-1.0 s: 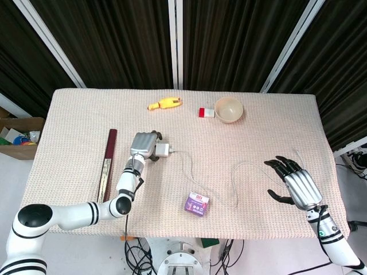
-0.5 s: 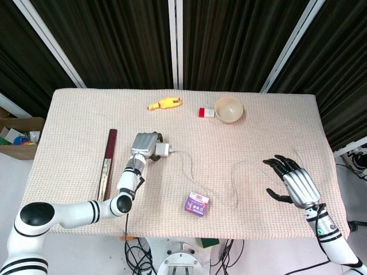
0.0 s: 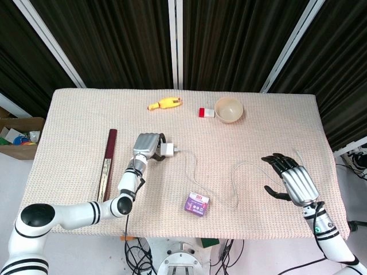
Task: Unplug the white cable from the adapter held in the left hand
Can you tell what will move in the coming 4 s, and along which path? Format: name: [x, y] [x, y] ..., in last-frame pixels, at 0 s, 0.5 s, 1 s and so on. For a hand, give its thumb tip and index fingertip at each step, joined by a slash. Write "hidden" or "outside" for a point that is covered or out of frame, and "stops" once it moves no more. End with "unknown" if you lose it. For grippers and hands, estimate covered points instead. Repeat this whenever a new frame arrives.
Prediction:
white power adapter: [167, 150] [175, 151] [178, 148] [179, 147] [182, 147] [183, 148] [182, 148] [171, 147] [159, 146]
white USB cable: [233, 178] [234, 174] [240, 166] [241, 164] [241, 164] [241, 164] [241, 164] [247, 165] [255, 166]
left robot hand: [165, 157]/[165, 142] [172, 159]/[174, 143] [174, 157]/[176, 140] [176, 156]/[177, 139] [178, 155]/[179, 139] [179, 156]/[181, 140] [178, 156]/[179, 140] [168, 155]/[169, 139] [155, 154]/[157, 139]
right robot hand: [265, 187]/[261, 159] [239, 169]/[236, 145] [205, 158]/[205, 144] [194, 152]/[196, 142] [191, 152]/[192, 144] [191, 152]/[192, 146] [192, 153]/[193, 146] [200, 152]/[202, 146] [212, 151]/[214, 144]

